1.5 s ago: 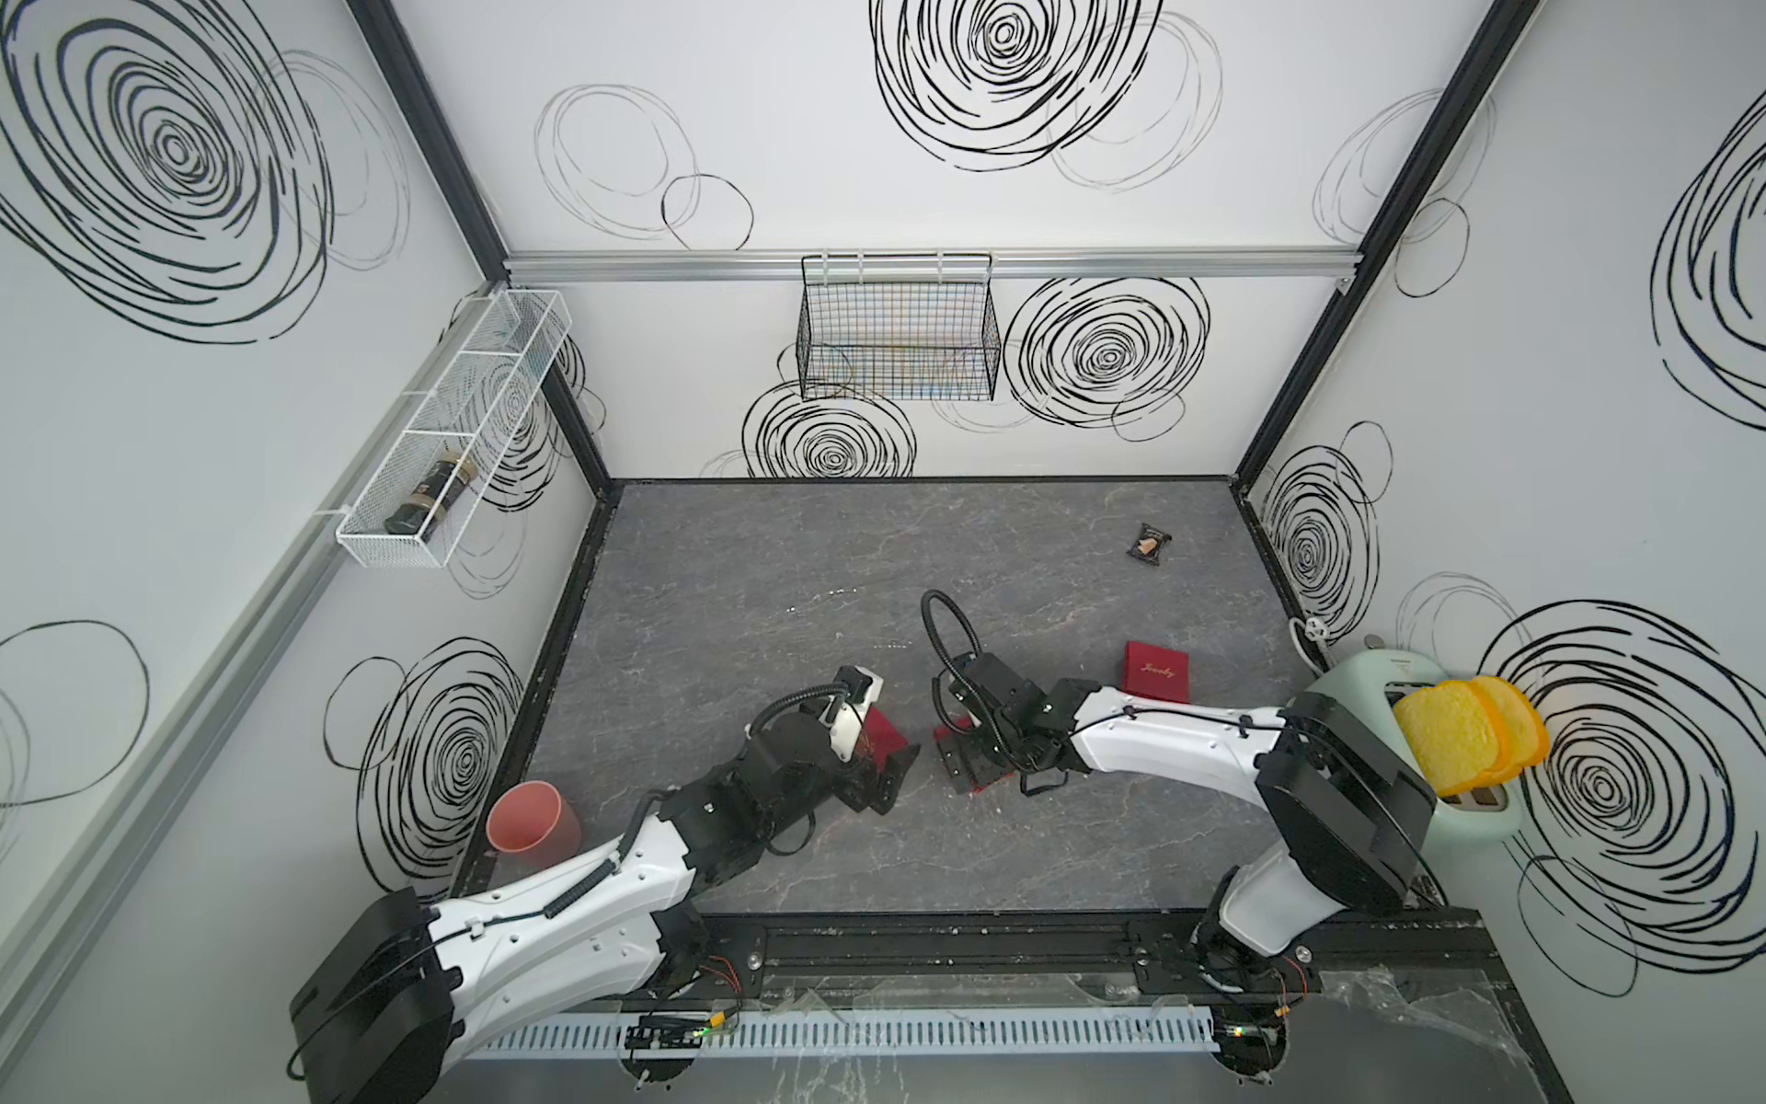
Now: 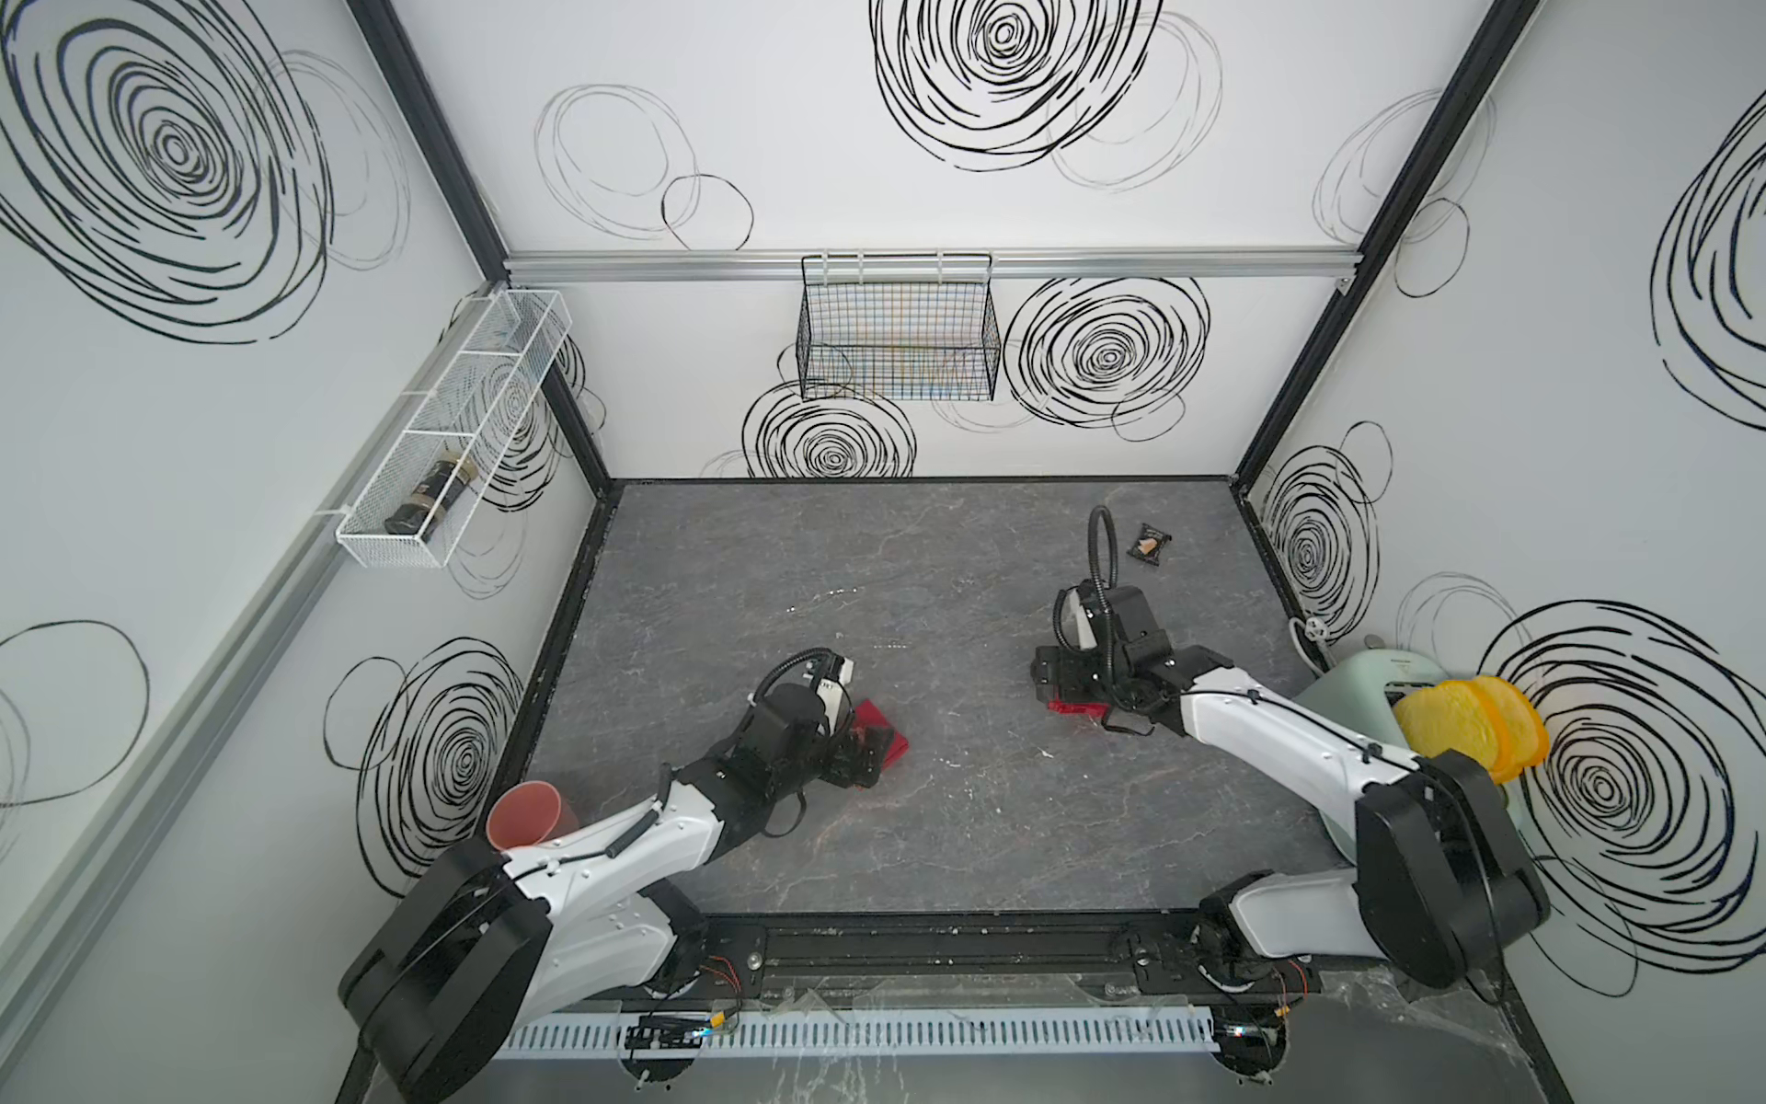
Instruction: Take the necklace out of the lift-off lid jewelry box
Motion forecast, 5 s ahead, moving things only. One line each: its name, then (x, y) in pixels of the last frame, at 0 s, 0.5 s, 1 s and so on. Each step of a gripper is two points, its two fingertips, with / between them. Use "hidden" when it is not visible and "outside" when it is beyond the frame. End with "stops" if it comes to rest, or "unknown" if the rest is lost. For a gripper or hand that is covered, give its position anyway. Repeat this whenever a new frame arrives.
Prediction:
red box lid: (872, 740) (872, 740) (909, 746) (929, 751) (925, 753) (918, 751) (916, 753) (914, 753) (913, 756) (935, 731) (976, 686)
red box base: (872, 745) (872, 745) (909, 750) (929, 754) (925, 756) (918, 754) (916, 756) (914, 756) (913, 758) (934, 735) (972, 690)
left gripper: (888, 740)/(853, 718) (882, 740)/(850, 715) (927, 786)/(890, 752) (938, 792)/(899, 766) (890, 758)/(857, 751) (873, 758)/(839, 752) (878, 767)/(842, 756) (880, 767)/(844, 756) (880, 767)/(844, 756) (887, 763)/(847, 746) (914, 752)/(881, 720)
right gripper: (1049, 698)/(1040, 660) (996, 779)/(971, 745) (981, 793)/(953, 760) (980, 797)/(954, 760) (958, 803)/(927, 761) (948, 804)/(912, 760) (944, 806)/(905, 765) (941, 808)/(903, 771) (943, 813)/(902, 779) (951, 775)/(938, 741) (974, 717)/(992, 674)

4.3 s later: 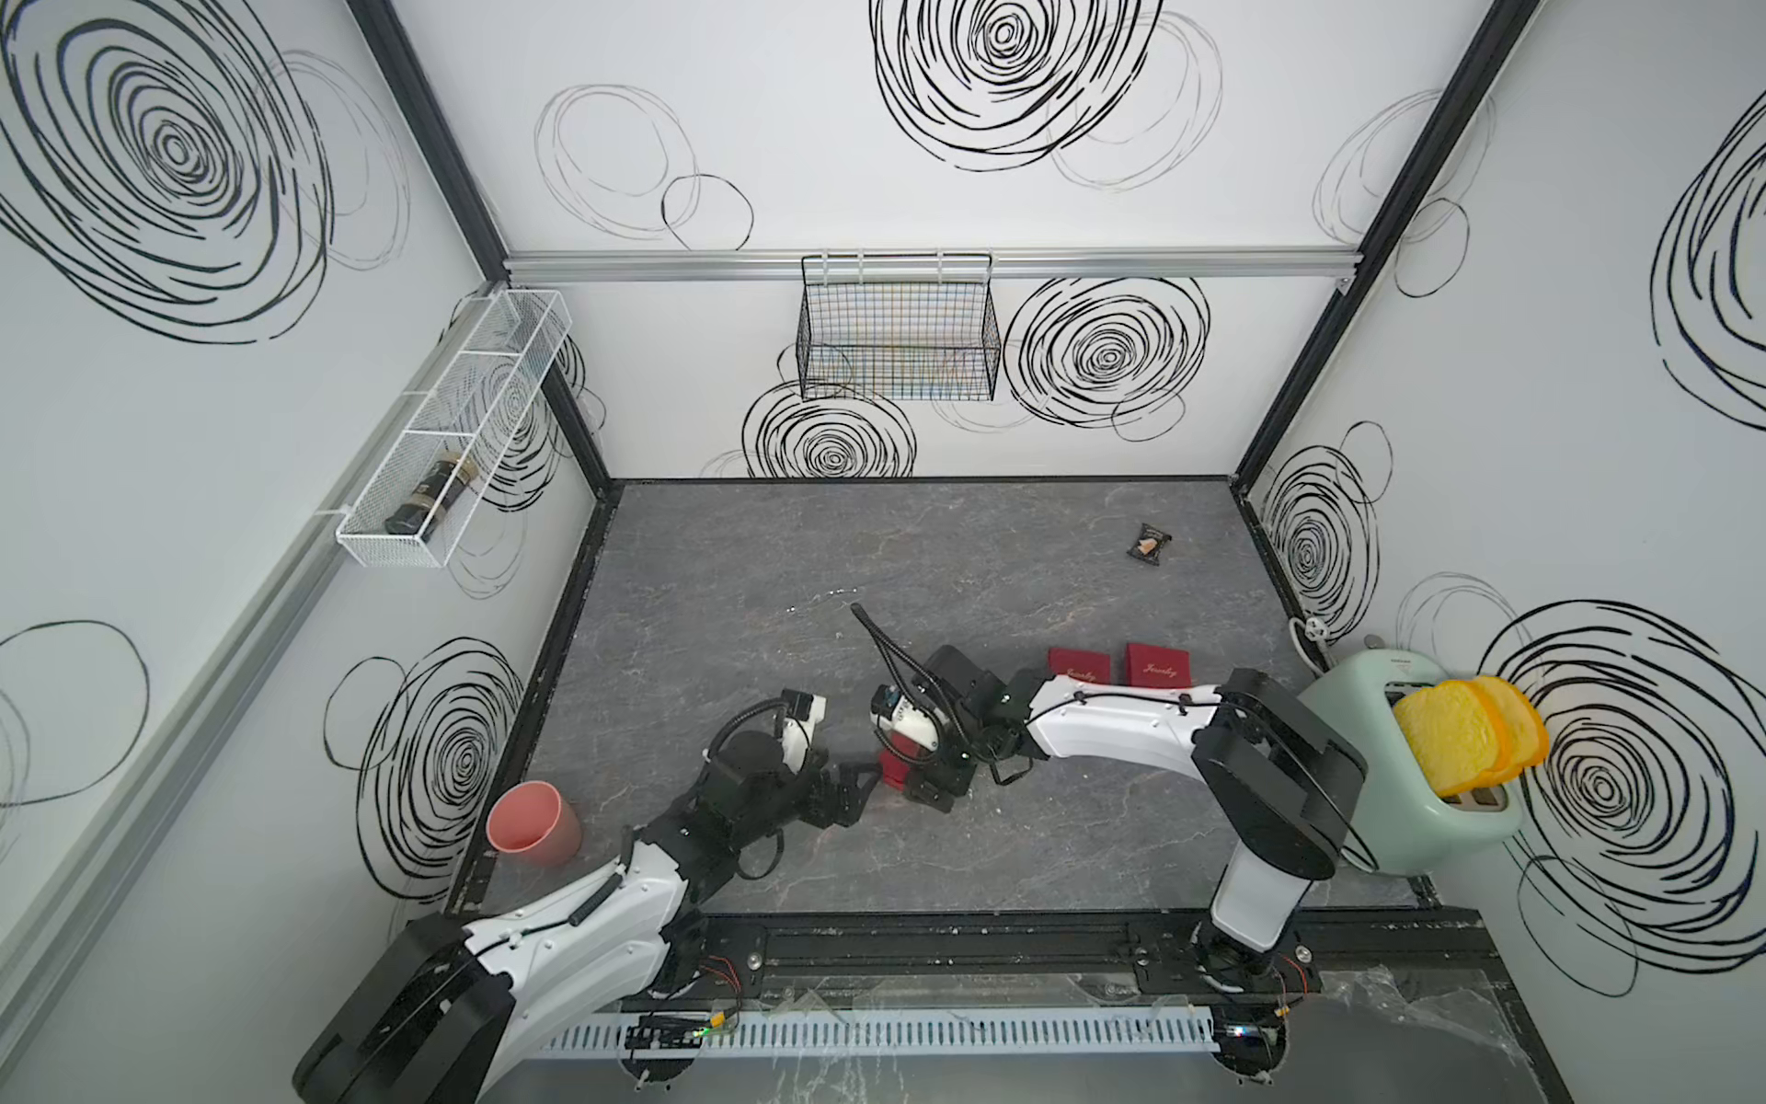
red box lid: (913, 759) (968, 690) (988, 679) (984, 694) (981, 709) (980, 712) (1011, 679) (1012, 681) (993, 707) stops
red box base: (913, 762) (966, 696) (982, 682) (979, 697) (976, 712) (974, 715) (943, 699) (927, 701) (922, 715) (924, 722) (942, 747)
black foam insert: hidden hidden hidden hidden hidden hidden (938, 687) (935, 696) (930, 709) (932, 716) (952, 741)
left gripper: (880, 767)/(844, 756) (897, 756)/(850, 731) (941, 745)/(927, 704) (957, 746)/(939, 699) (973, 747)/(950, 695) (977, 745)/(952, 693) (945, 729)/(921, 679) (929, 730)/(904, 681) (922, 742)/(897, 693) (929, 749)/(901, 702) (941, 776)/(921, 721)
right gripper: (944, 811)/(905, 781) (963, 720)/(988, 682) (991, 712)/(999, 662) (988, 729)/(993, 672) (986, 747)/(987, 681) (988, 751)/(985, 682) (998, 707)/(1015, 658) (994, 708)/(1006, 666) (982, 737)/(971, 696) (989, 732)/(976, 693) (991, 736)/(986, 701)

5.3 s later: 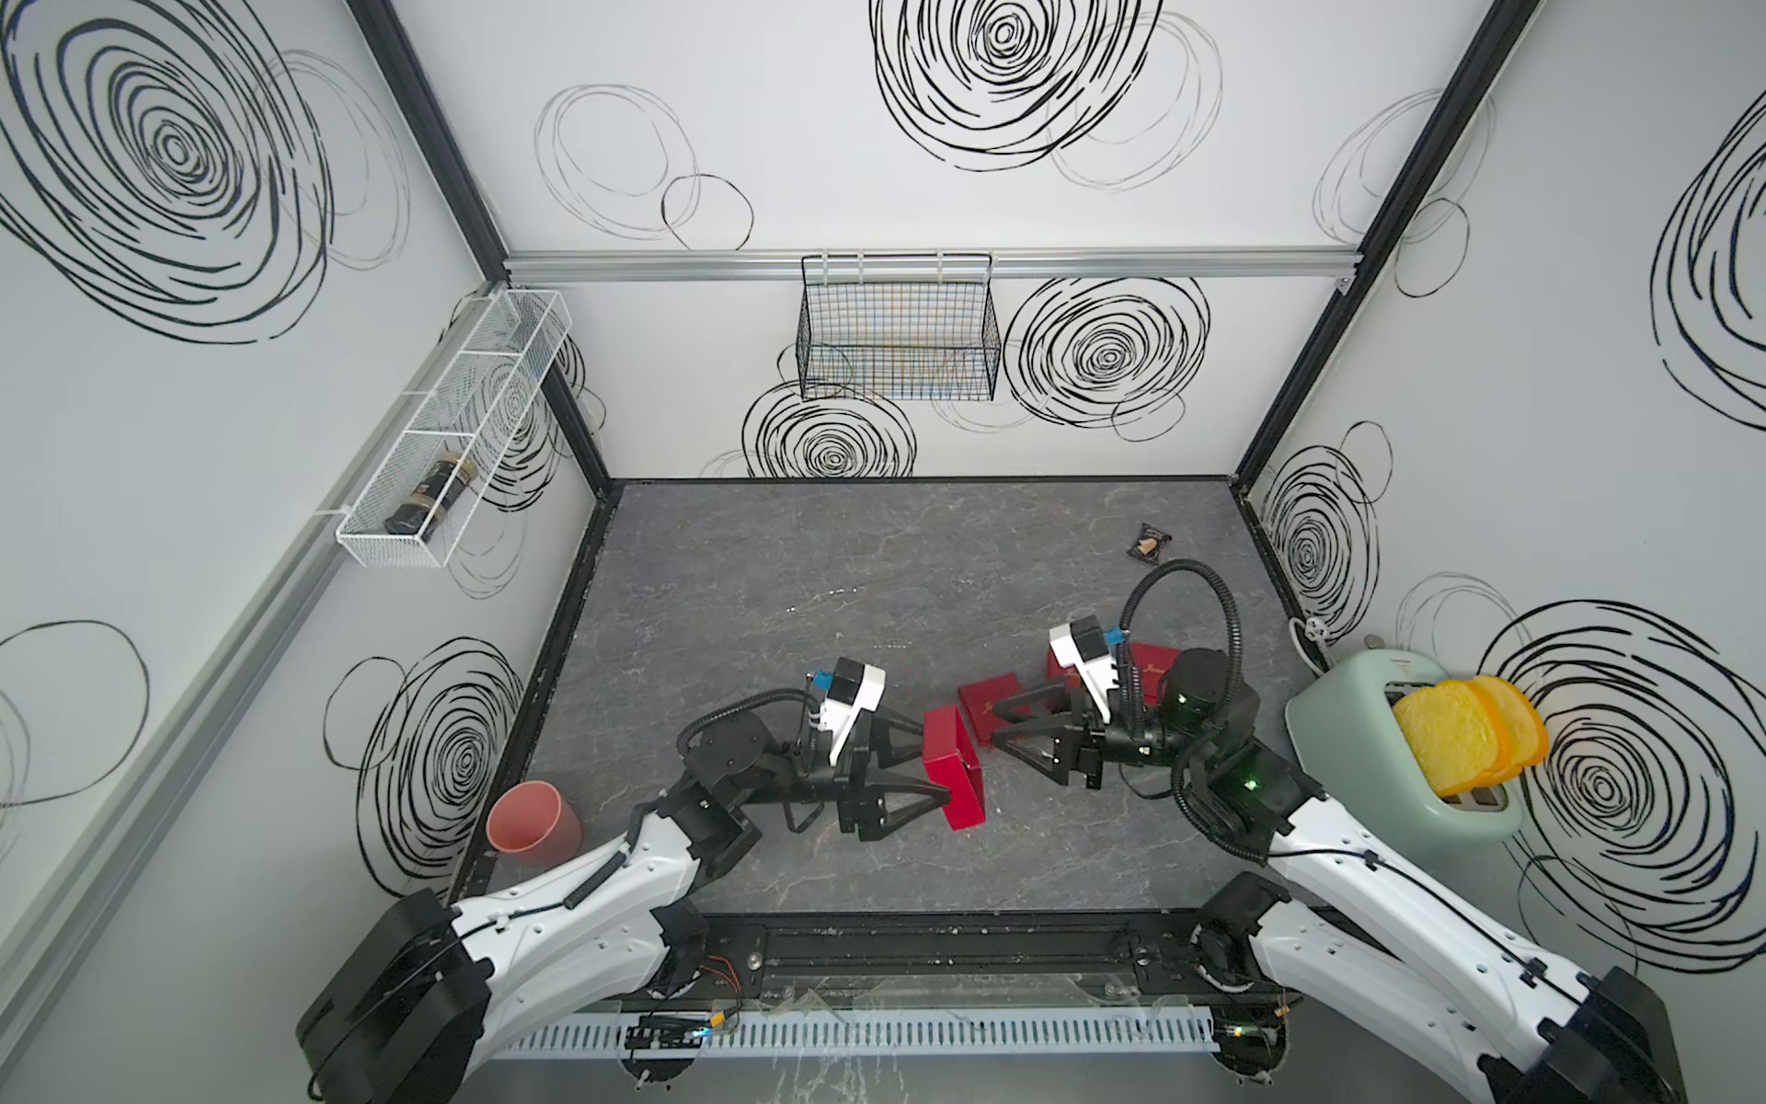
black foam insert: (966, 759) (971, 770) (976, 782) (968, 783) (958, 782) (948, 783) stops
left gripper: (949, 795)/(935, 734) (952, 806)/(940, 742) (954, 817)/(945, 749) (939, 799)/(917, 741) (918, 774)/(880, 728) (902, 756)/(849, 720) (899, 768)/(847, 733) stops
right gripper: (991, 740)/(993, 707) (983, 746)/(987, 723) (976, 752)/(981, 739) (978, 766)/(974, 745) (984, 782)/(966, 748) (986, 796)/(959, 753) (975, 803)/(952, 767) (963, 815)/(938, 779) (948, 831)/(923, 791) (940, 829)/(918, 785) (938, 822)/(915, 779)

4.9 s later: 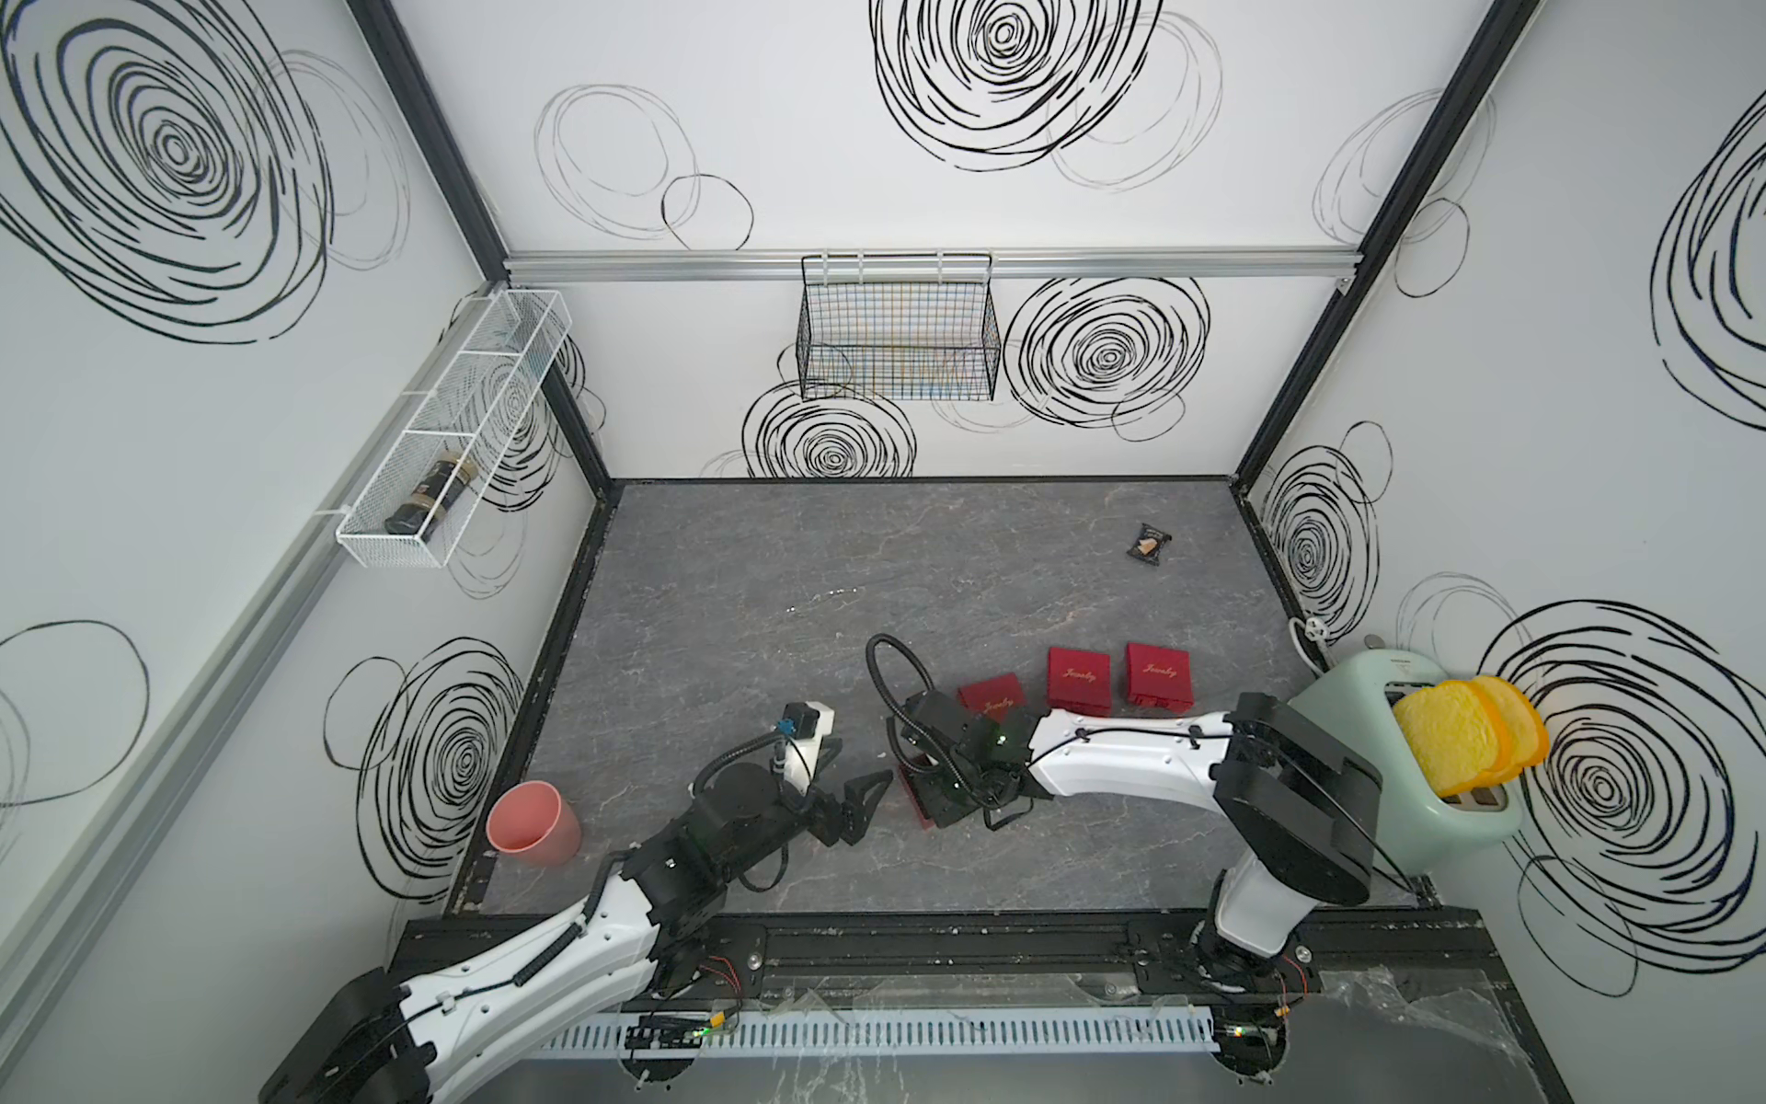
black foam insert: (935, 784) (941, 777) (940, 748) (935, 737) (935, 739) (935, 740) (937, 740) (945, 738) (943, 755) (928, 786) (912, 821)
thin silver necklace: hidden hidden (938, 743) (935, 734) (935, 734) (935, 734) (935, 735) (937, 736) (927, 717) (908, 692) (894, 684)
left gripper: (894, 770)/(842, 740) (892, 771)/(842, 740) (897, 779)/(852, 747) (914, 803)/(887, 763) (929, 789)/(909, 757) (937, 778)/(922, 753) (932, 767)/(923, 753) (926, 751)/(920, 745) (907, 701)/(901, 697) (887, 643)/(881, 637) (891, 620)/(886, 615)
right gripper: (935, 822)/(913, 778) (948, 814)/(924, 775) (951, 774)/(934, 749) (946, 757)/(941, 743) (945, 758)/(941, 746) (944, 760)/(941, 748) (945, 761)/(943, 748) (952, 758)/(952, 745) (950, 775)/(951, 762) (937, 808)/(939, 794) (926, 840)/(929, 826)

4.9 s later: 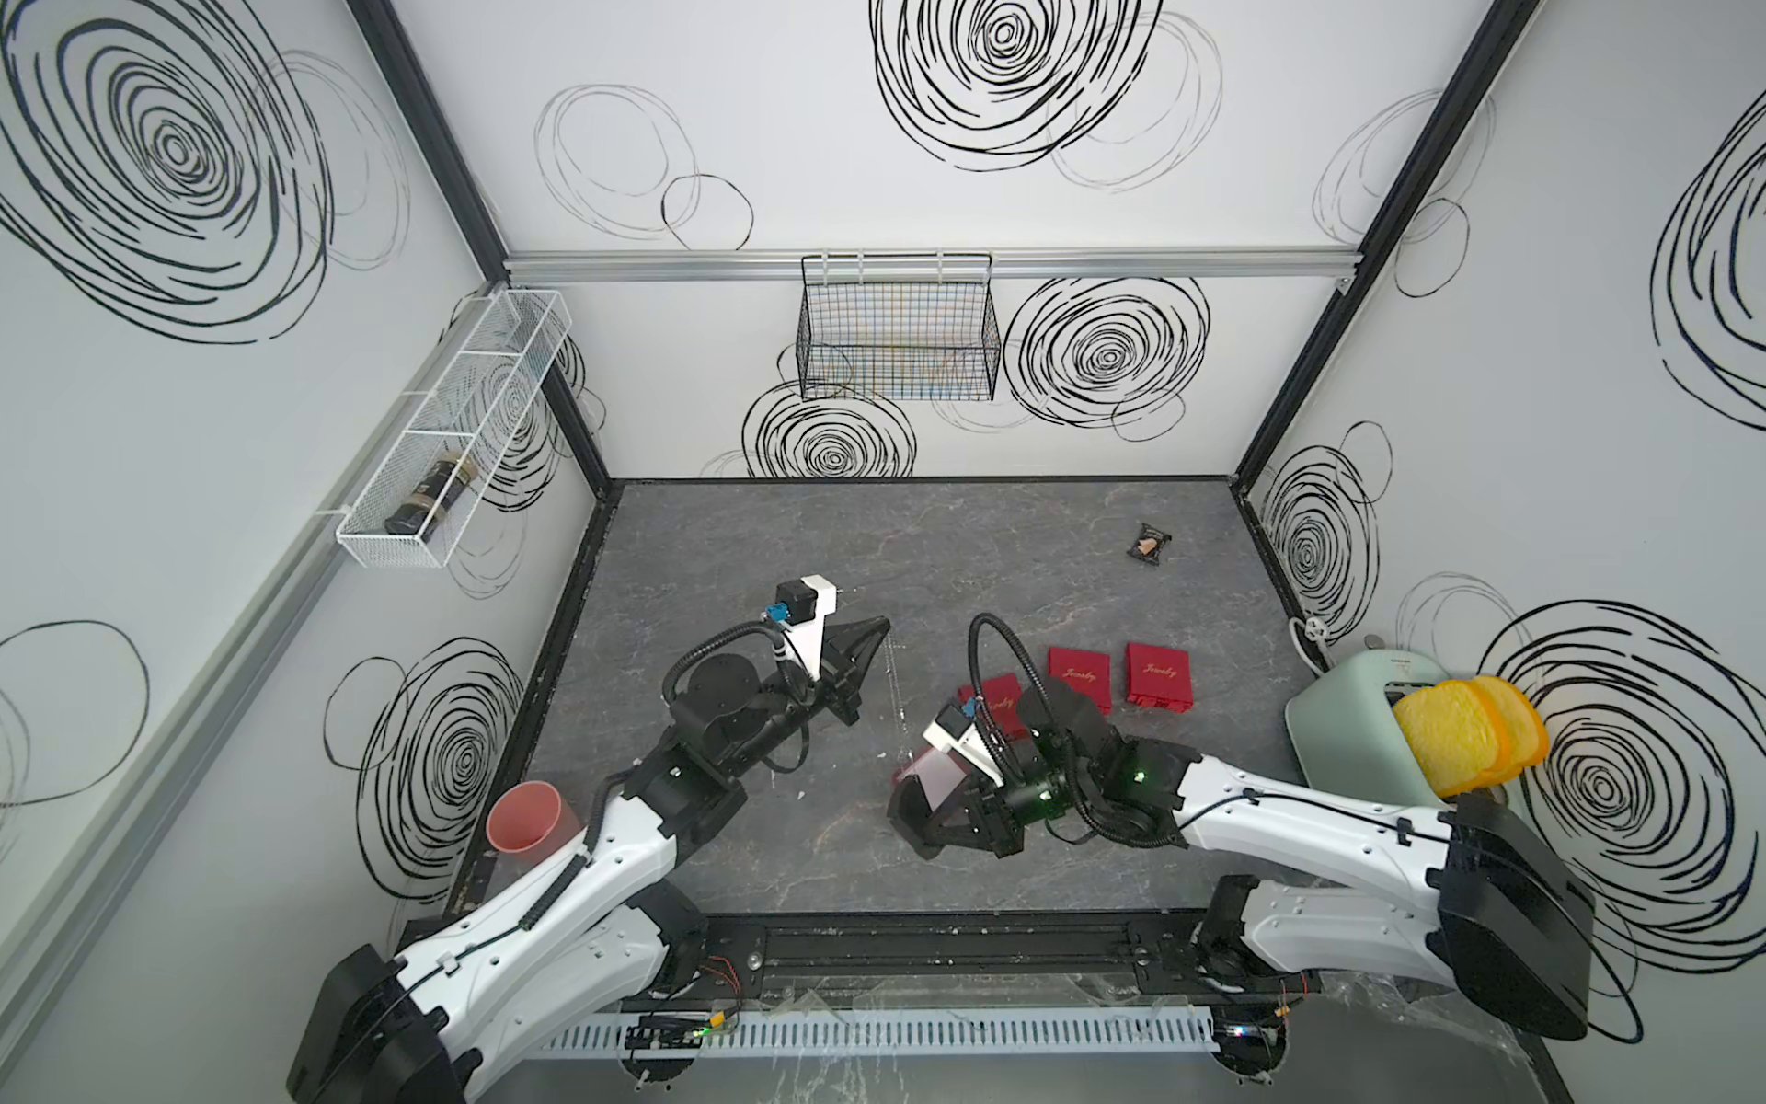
black foam insert: (913, 814) (906, 842) (921, 809) (950, 770) (957, 766) (963, 767) (957, 767) (954, 770) (937, 774) stops
left gripper: (891, 624)/(886, 618) (893, 609)/(887, 606) (912, 630)/(907, 625) (934, 643)/(929, 637) (957, 641)/(949, 634) (881, 640)/(873, 631) (820, 671)/(809, 659) (788, 671)/(775, 657) (819, 671)/(803, 661) (866, 696)/(843, 687) (891, 723)/(858, 715)
right gripper: (927, 834)/(930, 820) (923, 862)/(925, 845) (937, 831)/(940, 814) (963, 792)/(966, 775) (969, 788)/(972, 774) (974, 789)/(976, 776) (968, 790)/(971, 776) (965, 793)/(965, 779) (956, 804)/(946, 782) (952, 817)/(936, 788) (955, 822)/(935, 789)

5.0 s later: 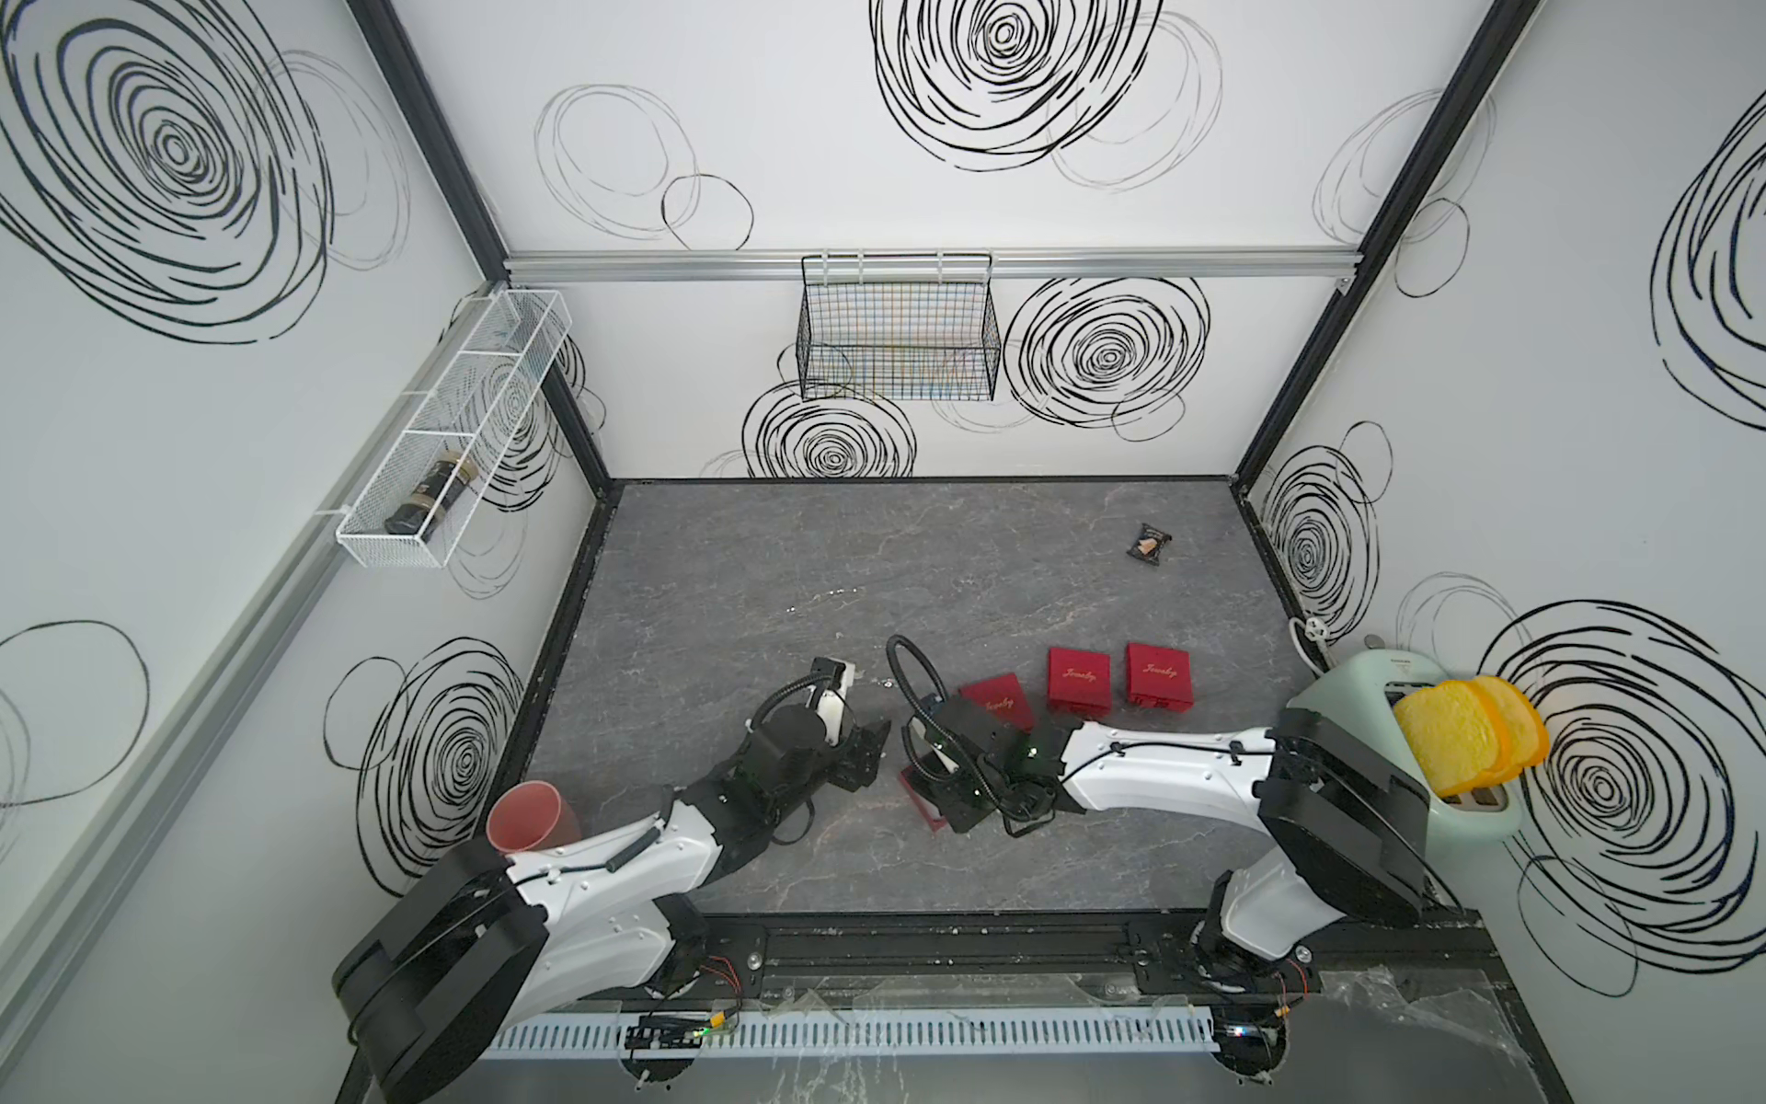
right gripper: (955, 822)/(935, 789) (952, 825)/(930, 784) (955, 811)/(930, 773) (962, 800)/(937, 761) (973, 776)/(951, 736) (985, 748)/(968, 707) (984, 749)/(967, 708) (978, 746)/(964, 705) stops

